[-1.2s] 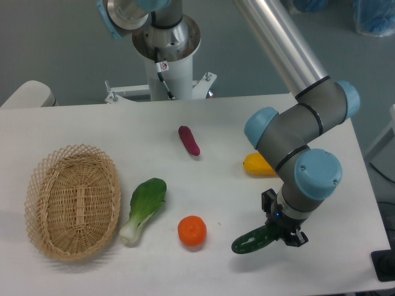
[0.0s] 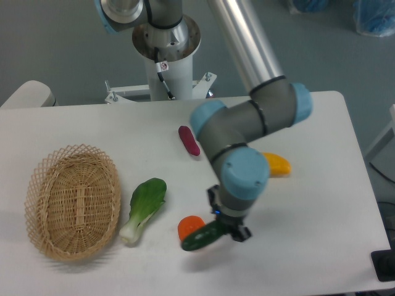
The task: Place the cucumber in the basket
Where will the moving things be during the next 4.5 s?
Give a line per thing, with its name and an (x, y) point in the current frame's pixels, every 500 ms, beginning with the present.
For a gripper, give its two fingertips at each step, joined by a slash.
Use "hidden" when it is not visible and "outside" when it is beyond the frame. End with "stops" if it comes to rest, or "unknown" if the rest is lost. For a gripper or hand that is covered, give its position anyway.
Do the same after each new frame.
green cucumber: (210, 233) (169, 214) (126, 202) (91, 205) (84, 208) stops
gripper: (226, 228)/(221, 222) (178, 214)/(174, 208) (137, 198)/(134, 192) (99, 208)/(94, 202) (97, 214)/(81, 194) (101, 216)/(80, 191) (150, 225)/(126, 200) (207, 232)/(183, 206) (268, 243)/(244, 214) (291, 245)/(268, 215)

